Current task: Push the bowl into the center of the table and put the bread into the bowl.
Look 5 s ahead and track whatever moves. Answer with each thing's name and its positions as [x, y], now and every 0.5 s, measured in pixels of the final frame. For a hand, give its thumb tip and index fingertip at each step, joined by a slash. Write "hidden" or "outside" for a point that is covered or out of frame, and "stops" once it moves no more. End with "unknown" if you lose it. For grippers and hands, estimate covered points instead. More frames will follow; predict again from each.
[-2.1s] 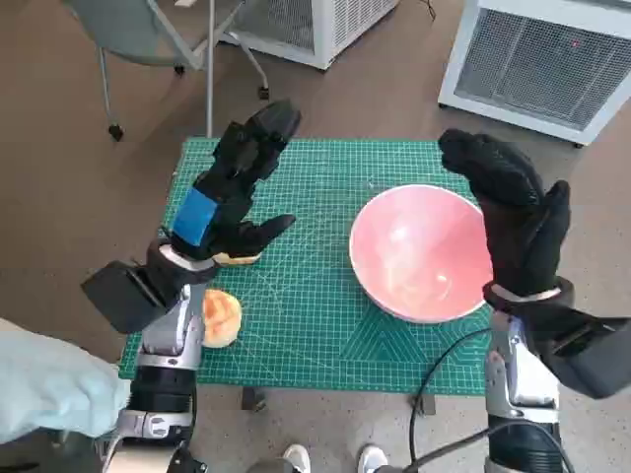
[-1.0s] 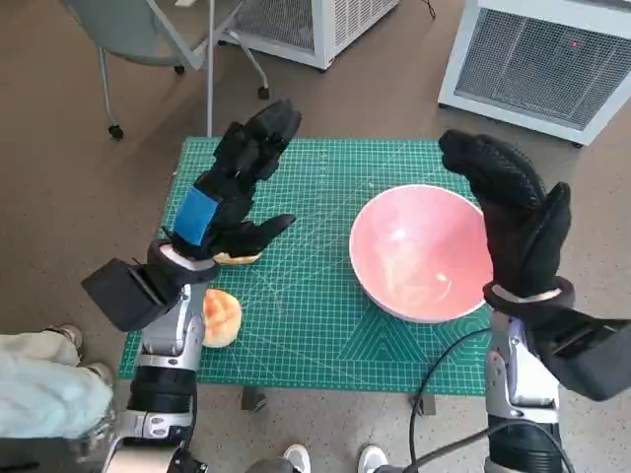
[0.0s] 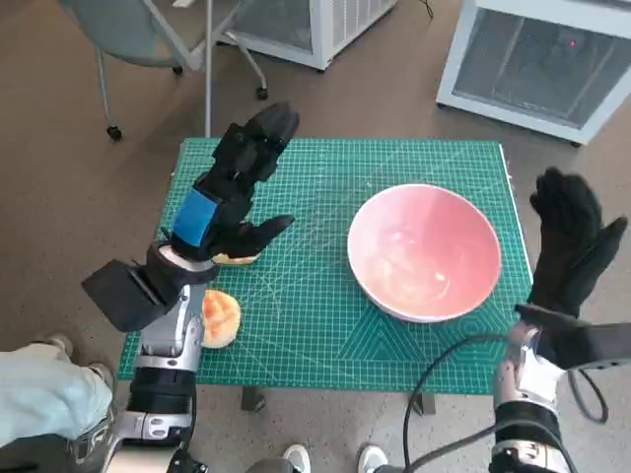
pink bowl: [425, 253] [425, 253] [422, 250] [405, 245] [377, 245] [354, 248] [347, 248] stops
hand on the left: [292, 218]/[291, 108] [291, 218]/[290, 109] [288, 218]/[285, 109] [279, 223]/[275, 112] [263, 232]/[257, 122] [251, 236]/[241, 130] [250, 236]/[240, 131] [253, 236]/[244, 132] [260, 230]/[251, 128] [268, 223]/[263, 116] [270, 220]/[270, 112]
hand on the right: [623, 220]/[554, 172] [589, 222]/[529, 190] [558, 218]/[505, 198] [530, 208]/[479, 193] [499, 198]/[449, 188] [468, 190]/[422, 183] [465, 183]/[420, 177] [493, 167]/[438, 154] [524, 160]/[449, 132] [536, 186]/[445, 146] [546, 206]/[441, 157]

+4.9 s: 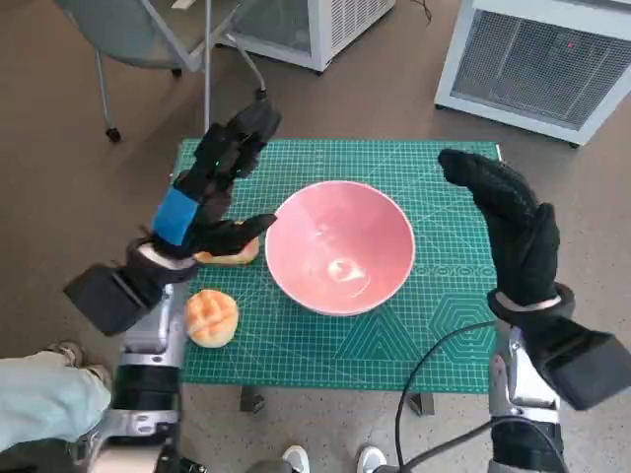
oblong ridged bread: [228, 241] [228, 241] [228, 241] [228, 241] [228, 241] [228, 241] [226, 233] [223, 218] [234, 182] [271, 188] [320, 222]
hand on the left: [274, 217]/[273, 106] [251, 233]/[256, 135] [229, 250]/[239, 164] [219, 262]/[234, 187] [228, 268]/[246, 200] [233, 268]/[254, 207] [232, 258]/[254, 204] [228, 244]/[252, 198] [235, 207]/[265, 157] [269, 215]/[306, 162] [311, 246]/[359, 201]
hand on the right: [546, 206]/[442, 157] [545, 209]/[441, 159] [545, 211]/[439, 160] [544, 212]/[438, 162] [542, 211]/[437, 162] [543, 210]/[437, 162] [544, 212]/[436, 163] [543, 214]/[435, 164] [542, 214]/[434, 165] [542, 216]/[433, 167] [540, 222]/[431, 173]

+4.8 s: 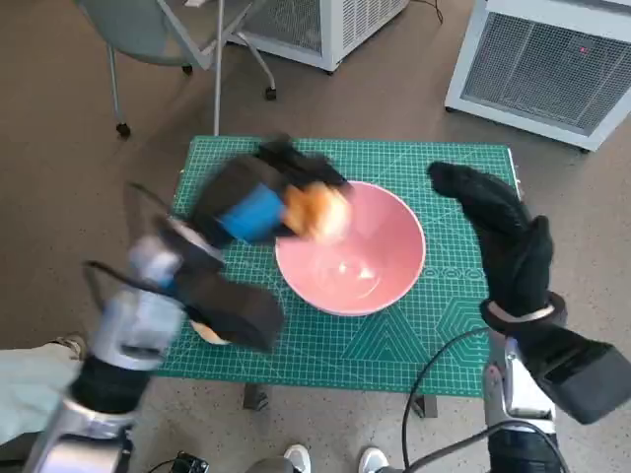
oblong ridged bread: [308, 208] [338, 243] [341, 253] [351, 256] [350, 262] [339, 269] stops
hand on the left: [301, 235]/[346, 185] [326, 264]/[379, 226] [330, 276]/[385, 234] [311, 286]/[373, 216] [267, 301]/[332, 208] [202, 322]/[262, 222] [180, 342]/[237, 250] [192, 363]/[243, 277] [205, 362]/[251, 284] [211, 357]/[251, 291] [208, 348]/[244, 297]
hand on the right: [541, 219]/[432, 169] [538, 226]/[430, 177] [541, 227]/[432, 177] [538, 227]/[430, 179] [536, 227]/[428, 180] [533, 225]/[426, 179] [530, 224]/[424, 179] [527, 221]/[422, 178] stops

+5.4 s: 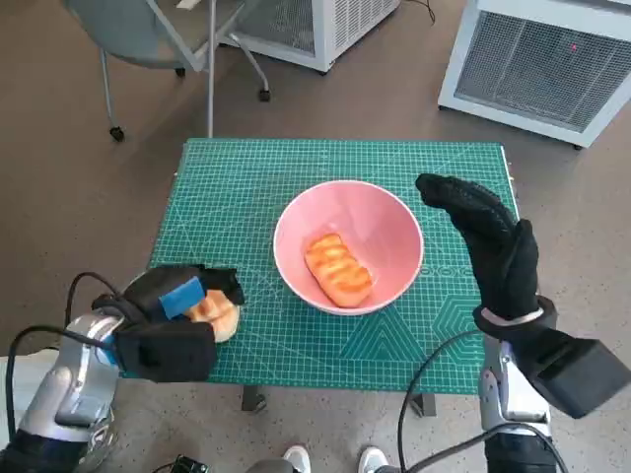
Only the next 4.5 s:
round bread bun: [211, 313] [214, 264] [270, 211] [329, 206] [353, 222] [357, 238] [367, 246] [372, 244] stops
hand on the left: [207, 343]/[241, 300] [216, 291]/[243, 247] [273, 239]/[302, 192] [328, 233]/[362, 192] [349, 247]/[384, 211] [349, 257]/[391, 200] [346, 259]/[389, 169] [339, 245]/[367, 133] [329, 224]/[339, 99] [321, 213]/[328, 91]
hand on the right: [525, 222]/[419, 180] [525, 221]/[419, 181] [524, 220]/[418, 182] [525, 223]/[419, 183] [527, 226]/[421, 185] [530, 226]/[423, 185] [534, 226]/[425, 183] [552, 218]/[437, 172] [577, 203]/[453, 152] [595, 187]/[460, 127]

